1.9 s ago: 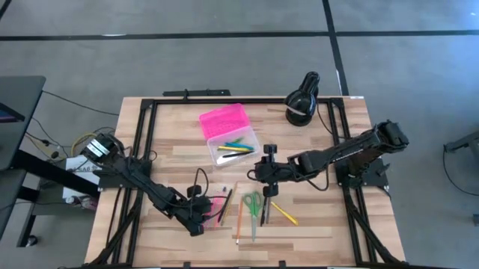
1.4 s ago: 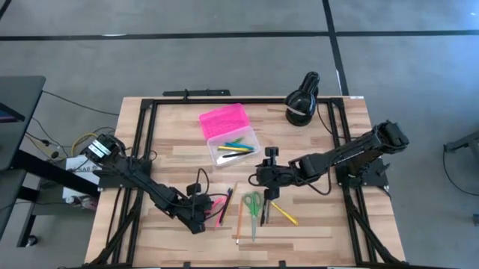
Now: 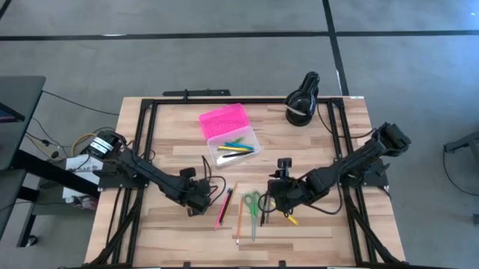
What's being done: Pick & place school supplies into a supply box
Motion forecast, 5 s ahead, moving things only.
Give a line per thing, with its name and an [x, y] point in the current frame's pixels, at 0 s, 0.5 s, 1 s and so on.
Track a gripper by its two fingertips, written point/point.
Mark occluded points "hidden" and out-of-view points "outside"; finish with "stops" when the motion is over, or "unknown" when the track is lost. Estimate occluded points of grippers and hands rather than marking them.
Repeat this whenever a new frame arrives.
pink pen: [204, 202] hidden hidden hidden [227, 151] stops
robot's left gripper: [195, 188]/[195, 190] [193, 176]/[193, 177] [211, 153]/[211, 155] [229, 139]/[229, 141] [228, 138]/[228, 142] [226, 147]/[225, 154] [218, 163]/[217, 170] [210, 167]/[211, 174] [207, 175]/[207, 182] [206, 177]/[206, 185] [202, 178]/[204, 185]
robot's right gripper: [270, 182]/[270, 176] [273, 180]/[273, 174] [273, 181]/[273, 174] [278, 185]/[279, 179] [280, 190]/[281, 184] [282, 195]/[283, 188] [282, 209]/[283, 203] [280, 215]/[281, 209] [281, 215]/[283, 209] [284, 215]/[286, 210] [287, 212]/[287, 211]

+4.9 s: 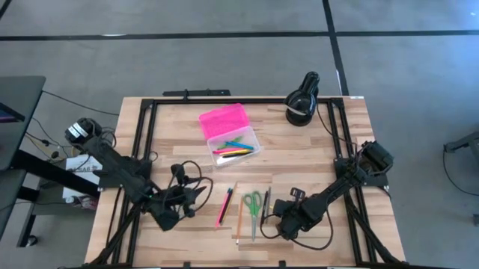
yellow marker: hidden hidden [287, 189] [273, 168] hidden hidden hidden hidden [237, 140] stops
robot's left gripper: [204, 178]/[206, 185] [199, 175]/[202, 182] [196, 170]/[199, 177] [194, 169]/[198, 176] [194, 169]/[197, 176] [193, 168]/[196, 175] [193, 169]/[196, 175] [194, 173]/[197, 180] [208, 184]/[210, 191] [217, 190]/[219, 197] [226, 199]/[226, 206]
robot's right gripper: [287, 213]/[288, 212] [286, 207]/[286, 206] [288, 184]/[288, 183] [276, 160]/[276, 159] [247, 148]/[247, 147] [240, 141]/[240, 140] [239, 138]/[240, 135] [244, 155]/[244, 150] [254, 168]/[255, 163] [266, 188]/[267, 182] [269, 188]/[270, 183]

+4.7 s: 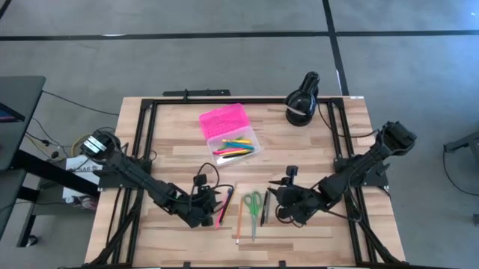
pink pen with blue end: [223, 208] [223, 208] [222, 208] [221, 209] [221, 209] [222, 209] [218, 205] [214, 203] [213, 200] [212, 197] [212, 195]
robot's left gripper: [221, 193]/[223, 200] [226, 199]/[227, 206] [227, 198]/[227, 205] [227, 198]/[226, 205] [224, 197]/[223, 204] [224, 197]/[226, 204] [218, 197]/[220, 203] [211, 195]/[213, 201] [212, 193]/[213, 198] [210, 189]/[211, 191] [209, 190]/[209, 192]

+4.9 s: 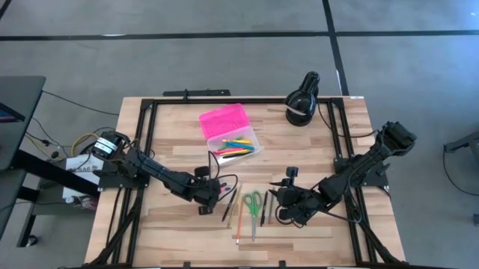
pink pen with blue end: [212, 195] [211, 196] [214, 197] [212, 181] [218, 158] [225, 151] [233, 145] [239, 140] stops
robot's left gripper: [209, 190]/[209, 191] [209, 191]/[209, 192] [210, 189]/[211, 189] [212, 176]/[213, 176] [224, 147]/[224, 148] [234, 134]/[234, 134] [235, 135]/[235, 136] [232, 140]/[233, 145] [226, 169]/[227, 174] [215, 176]/[216, 181] [212, 174]/[214, 180]
robot's right gripper: [269, 189]/[270, 184] [269, 189]/[270, 184] [270, 190]/[271, 184] [270, 190]/[271, 184] [270, 190]/[271, 184] [272, 189]/[273, 183] [272, 188]/[273, 183] [271, 187]/[273, 182] [272, 190]/[275, 186] [272, 194]/[275, 190] [271, 197]/[274, 193]

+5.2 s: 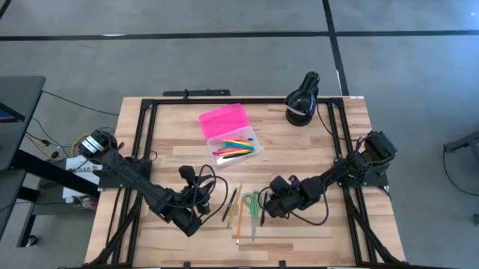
robot's left gripper: [212, 175]/[214, 180] [211, 175]/[213, 180] [211, 174]/[213, 180] [211, 174]/[213, 180] [211, 174]/[213, 180] [209, 174]/[212, 179] [198, 166]/[201, 171] [186, 158]/[190, 162] stops
robot's right gripper: [271, 197]/[274, 194] [275, 200]/[276, 195] [282, 201]/[284, 196] [285, 200]/[287, 195] [286, 196]/[286, 196] [285, 195]/[285, 194] [276, 184]/[276, 183] [250, 157]/[250, 157] [236, 141]/[236, 141] [231, 141]/[231, 140] [234, 144]/[234, 138]

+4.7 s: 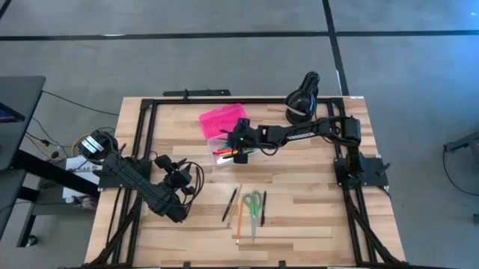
robot's left gripper: [186, 158]/[190, 162] [187, 159]/[191, 163] [202, 169]/[205, 174] [221, 189]/[222, 195] [229, 191]/[229, 197] [233, 199]/[233, 205] [231, 197]/[232, 202] [230, 199]/[231, 205] [232, 203]/[233, 209] [233, 201]/[234, 206] [235, 199]/[236, 205]
robot's right gripper: [231, 141]/[231, 139] [238, 148]/[238, 141] [248, 164]/[248, 158] [262, 176]/[262, 170] [270, 179]/[270, 173] [274, 181]/[274, 175] stops

